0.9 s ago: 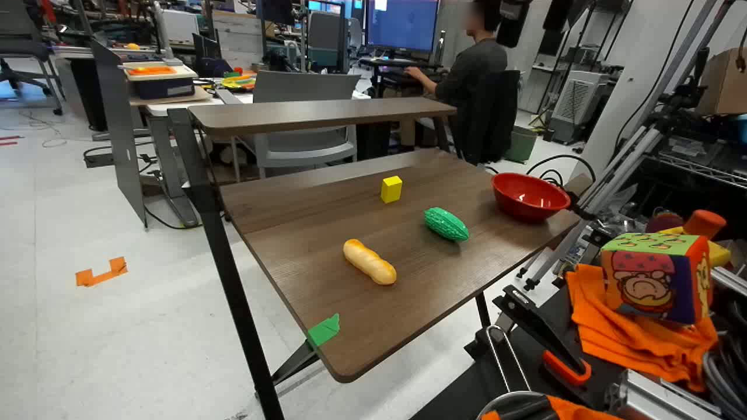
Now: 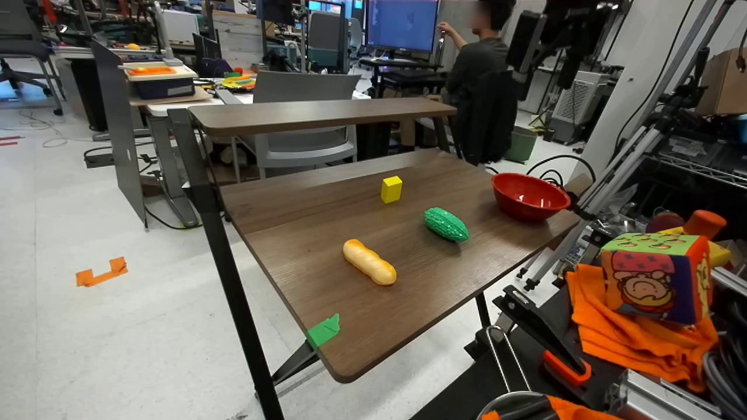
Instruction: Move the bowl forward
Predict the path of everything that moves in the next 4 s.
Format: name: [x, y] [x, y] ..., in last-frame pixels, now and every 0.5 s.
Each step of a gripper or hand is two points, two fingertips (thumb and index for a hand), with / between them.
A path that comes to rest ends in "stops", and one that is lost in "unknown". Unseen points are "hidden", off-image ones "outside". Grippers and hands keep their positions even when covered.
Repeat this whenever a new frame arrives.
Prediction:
red bowl: [530, 197] [530, 197] [530, 197] [529, 197] [525, 194] [509, 173] [479, 153] [449, 157] [440, 169]
human hand on the left: [440, 30]/[438, 24] [427, 55]/[423, 51] outside outside outside [409, 70]/[403, 68] [410, 70]/[404, 68] outside outside
human hand on the right: outside outside outside outside outside outside [733, 191]/[716, 206] [739, 201]/[710, 210] [736, 211]/[727, 230]
gripper: [560, 88]/[519, 99] [541, 147]/[503, 158] [513, 183]/[477, 192] [509, 196]/[475, 208] [499, 204]/[485, 210] [489, 185]/[487, 186] [451, 156]/[448, 157] [422, 162]/[419, 164] [417, 175]/[415, 176]

